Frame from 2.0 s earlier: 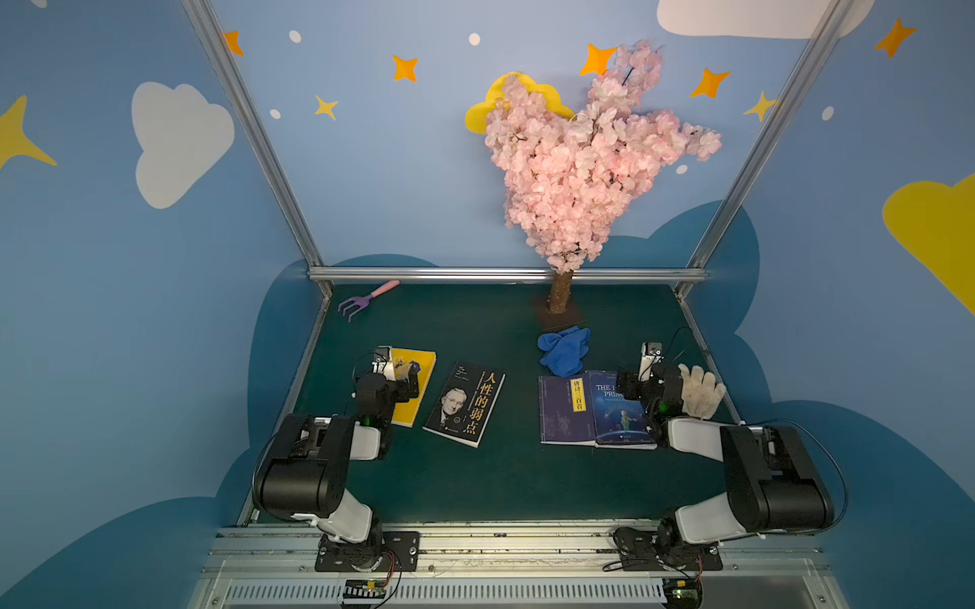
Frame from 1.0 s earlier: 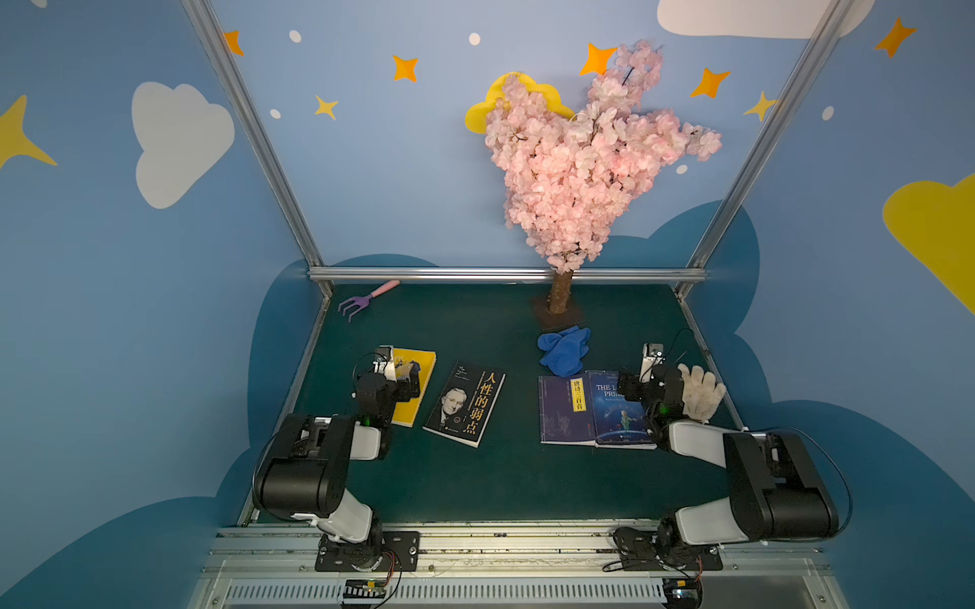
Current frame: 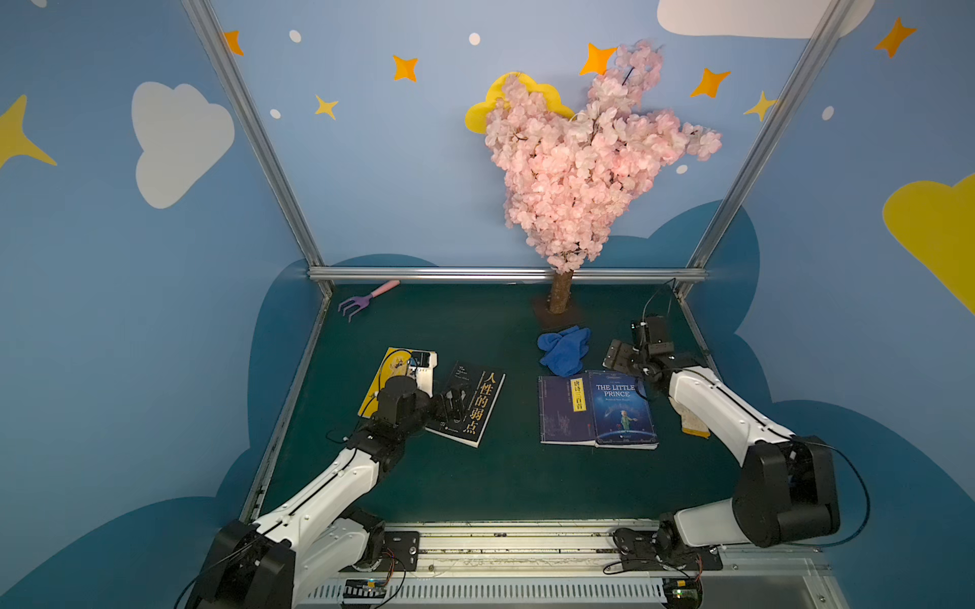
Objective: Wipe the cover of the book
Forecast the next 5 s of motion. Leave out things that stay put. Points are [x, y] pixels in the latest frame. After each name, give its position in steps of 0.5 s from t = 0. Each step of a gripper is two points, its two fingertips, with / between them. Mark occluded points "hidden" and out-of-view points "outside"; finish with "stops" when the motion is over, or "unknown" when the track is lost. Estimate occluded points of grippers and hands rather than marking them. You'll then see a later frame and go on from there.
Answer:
blue cloth: [564, 350] [562, 353] [561, 355] [559, 343] [580, 358] [604, 380] [607, 383] [605, 385] [608, 395] [612, 411] [576, 416]
purple book with yellow label: [567, 410] [567, 410] [567, 410] [567, 410] [567, 410] [567, 410] [567, 410] [567, 410] [567, 410] [567, 410] [541, 410]
left gripper: [449, 397]/[452, 414] [437, 397]/[437, 416] [437, 397]/[436, 416] [439, 397]/[437, 416] [475, 401]/[472, 419] [514, 405]/[510, 423] [532, 407]/[528, 425] stops
right gripper: [603, 365]/[614, 343] [550, 350]/[570, 355] [556, 359]/[567, 362] [564, 344]/[571, 347] [583, 358]/[591, 362] [604, 378]/[612, 382] [605, 375]/[613, 379] [598, 370]/[606, 374] [600, 382]/[608, 386] [606, 399]/[614, 402] [570, 403]/[577, 407]

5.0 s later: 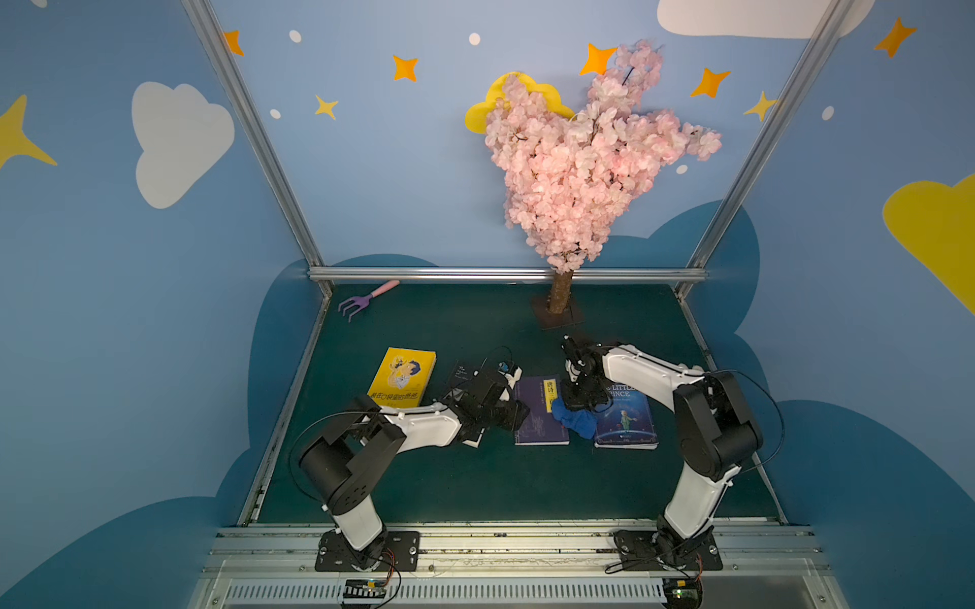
blue cloth: [576, 416] [578, 406] [564, 429] [564, 429] [560, 425] [556, 422] [559, 401] [557, 407] [553, 403] [552, 410] [553, 396]
right gripper: [570, 403]/[577, 407] [573, 395]/[581, 398] [556, 416]/[564, 419] [556, 416]/[564, 419] [553, 412]/[561, 415] [549, 411]/[557, 414] [556, 389]/[563, 392] [552, 396]/[560, 400] [548, 391]/[556, 394] [548, 401]/[555, 404] [551, 384]/[559, 387]

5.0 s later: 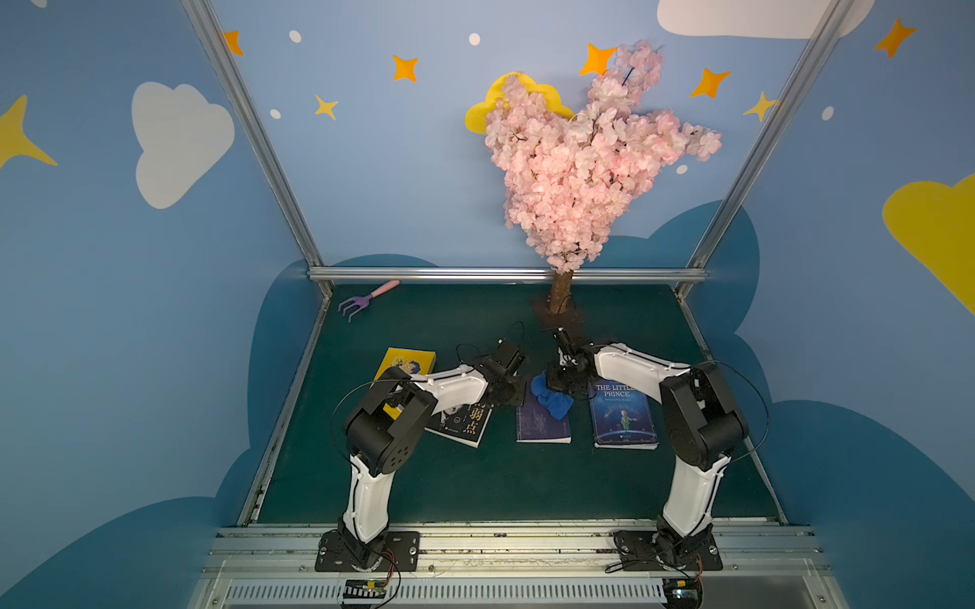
blue cloth: [553, 396] [551, 411] [548, 390] [550, 422] [547, 407] [545, 401] [540, 398] [537, 413] [534, 395] [539, 410] [538, 403]
right gripper: [551, 384]/[559, 387] [550, 405]/[558, 408] [547, 376]/[554, 379] [547, 412]/[554, 415] [544, 396]/[552, 399] [542, 389]/[549, 393] [539, 388]/[546, 391] [537, 404]/[544, 407] [533, 382]/[541, 385] stops

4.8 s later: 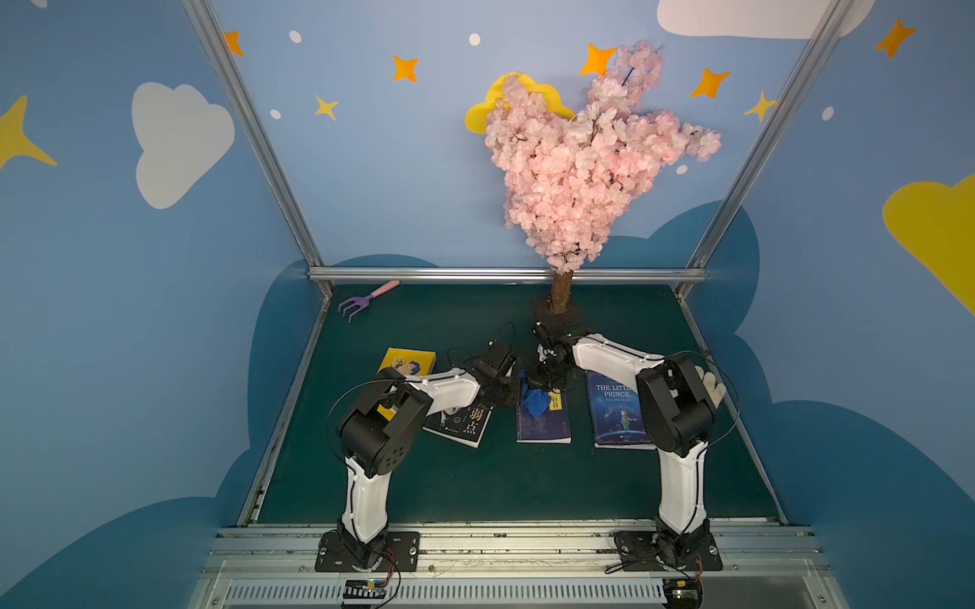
blue cloth: [536, 396] [542, 414] [555, 424] [551, 425] [533, 427] [531, 431] [546, 421] [550, 416] [559, 421] [592, 409] [636, 422]
left gripper: [519, 390]/[513, 405] [519, 390]/[513, 405] [519, 390]/[513, 405] [519, 390]/[513, 405] [519, 390]/[513, 405] [519, 390]/[513, 405] [519, 390]/[513, 405] [519, 390]/[513, 405] [518, 394]/[512, 409] [518, 404]/[511, 419] [563, 402]/[555, 418]
right gripper: [533, 382]/[541, 385] [537, 402]/[544, 405] [550, 411]/[557, 414] [548, 413]/[555, 416] [530, 415]/[538, 418] [530, 420]/[538, 424] [548, 411]/[556, 415] [550, 405]/[558, 409] [556, 410]/[564, 413] [584, 401]/[592, 405] [629, 412]/[636, 417]

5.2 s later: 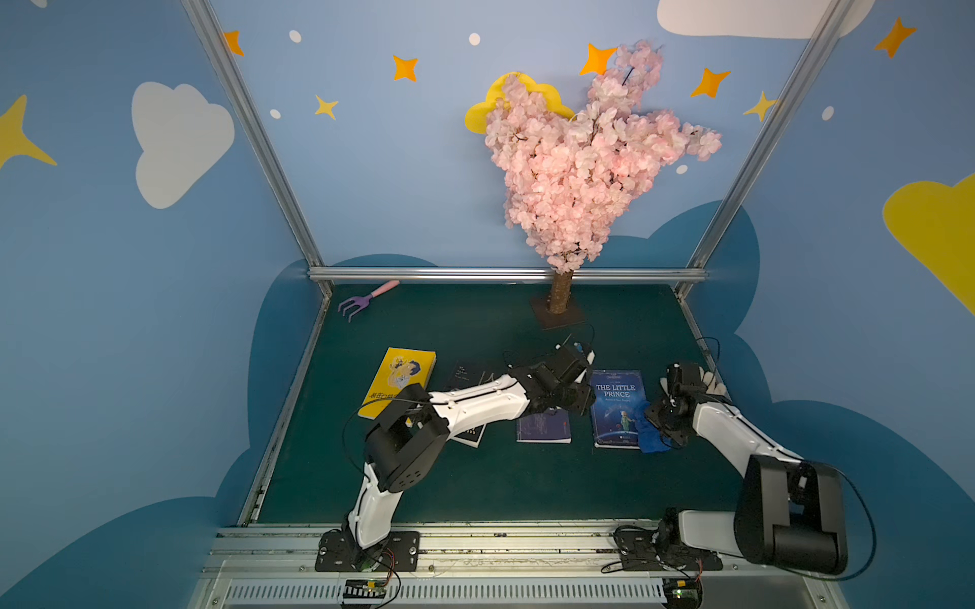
blue cloth: [655, 431] [628, 413] [620, 423] [628, 419] [619, 417] [610, 433] [611, 433] [615, 423] [609, 394] [611, 405] [605, 410]
blue Little Prince book: [620, 408] [597, 397] [591, 400] [593, 400] stops
left gripper: [593, 397]/[583, 414] [588, 413]/[579, 428] stops
right gripper: [649, 417]/[655, 423] [629, 405]/[635, 411] [619, 411]/[625, 417] [625, 411]/[631, 417] [612, 402]/[619, 407] [605, 417]/[613, 422] [607, 417]/[614, 422] [612, 407]/[620, 411] [609, 381]/[617, 385] [611, 390]/[619, 394] [600, 394]/[608, 399]

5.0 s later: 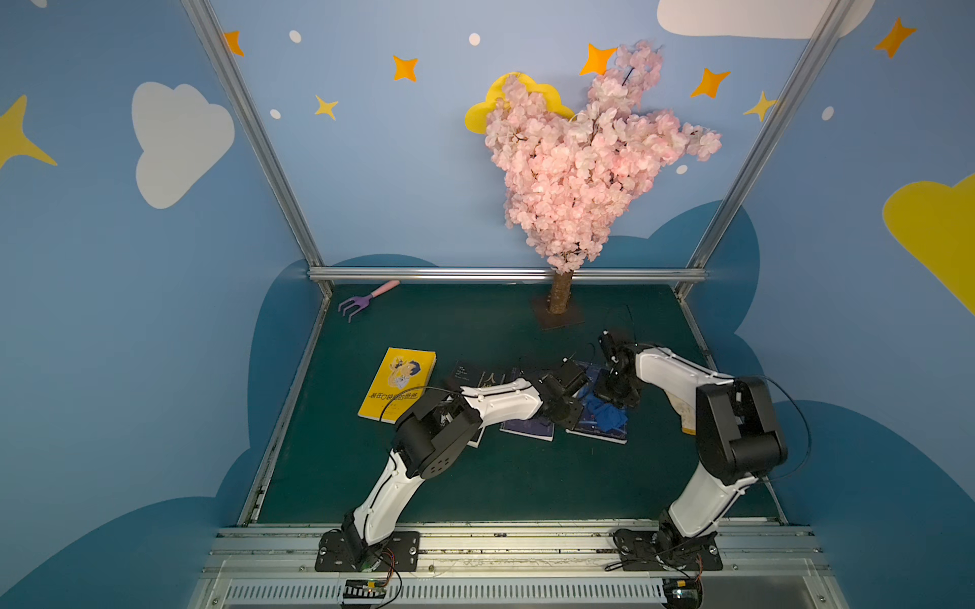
blue cloth: [605, 410] [604, 383] [602, 388] [600, 414] [600, 396] [603, 413] [600, 388] [600, 410] [599, 410] [598, 410] [607, 413]
right gripper: [600, 394]/[608, 399] [600, 369]/[608, 374] [599, 375]/[606, 380] [596, 398]/[604, 403] [597, 380]/[605, 385] [599, 397]/[606, 402] [596, 375]/[603, 379] [596, 394]/[603, 399] [594, 394]/[602, 398] [593, 393]/[601, 398] [605, 397]/[613, 402]

